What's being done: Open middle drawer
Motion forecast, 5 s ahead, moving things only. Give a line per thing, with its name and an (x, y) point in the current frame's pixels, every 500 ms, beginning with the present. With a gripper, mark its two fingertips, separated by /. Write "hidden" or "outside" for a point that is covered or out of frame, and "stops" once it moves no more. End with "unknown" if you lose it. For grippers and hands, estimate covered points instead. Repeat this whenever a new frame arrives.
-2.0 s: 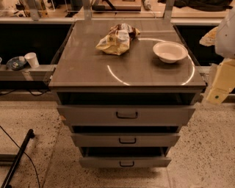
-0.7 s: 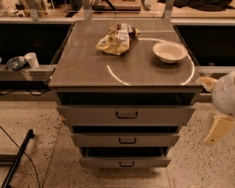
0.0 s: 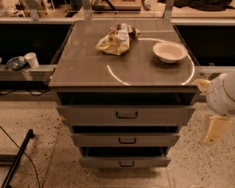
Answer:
robot gripper: (193, 82)/(205, 144) (173, 105)/(178, 162) (157, 128)/(154, 178) (157, 133)/(153, 179) (157, 135)/(154, 179) (157, 134)/(155, 178) (156, 134)/(160, 177) (159, 134)/(166, 178) (157, 135)/(165, 178) (157, 135)/(164, 176) (157, 134)/(163, 173)

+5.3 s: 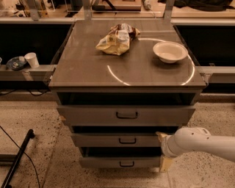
gray drawer with black handle: (126, 137) (126, 137) (126, 137) (126, 137) (126, 138) (126, 140) (126, 141) (126, 142) (126, 144) (126, 147) (126, 150)
robot gripper: (156, 133)/(162, 171) (155, 130)/(159, 168) (153, 130)/(155, 162) (153, 131)/(155, 162) (153, 133)/(155, 161) (154, 136)/(156, 163) (155, 138)/(157, 162) (155, 141)/(157, 162) (155, 145)/(159, 168) (156, 151)/(161, 174) (158, 158)/(163, 176)

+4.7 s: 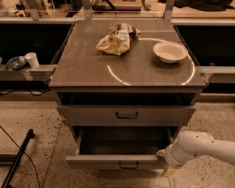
gray drawer with black handle: (126, 148) (126, 151) (126, 152) (126, 152) (126, 152) (126, 152) (126, 152) (126, 153) (127, 155) (127, 157) (127, 161)
robot gripper: (157, 153)/(162, 176) (158, 159)/(163, 178) (159, 160)/(164, 180) (159, 159)/(164, 176) (158, 154)/(161, 164) (155, 153)/(157, 157) (149, 156)/(150, 160) (146, 159)/(148, 163) (147, 163)/(149, 167) (149, 169)/(151, 172) (152, 175)/(154, 179)

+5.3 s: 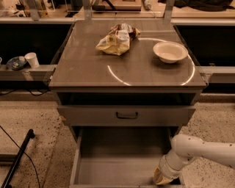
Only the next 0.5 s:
robot gripper: (154, 180)/(157, 184) (156, 176)/(159, 180)

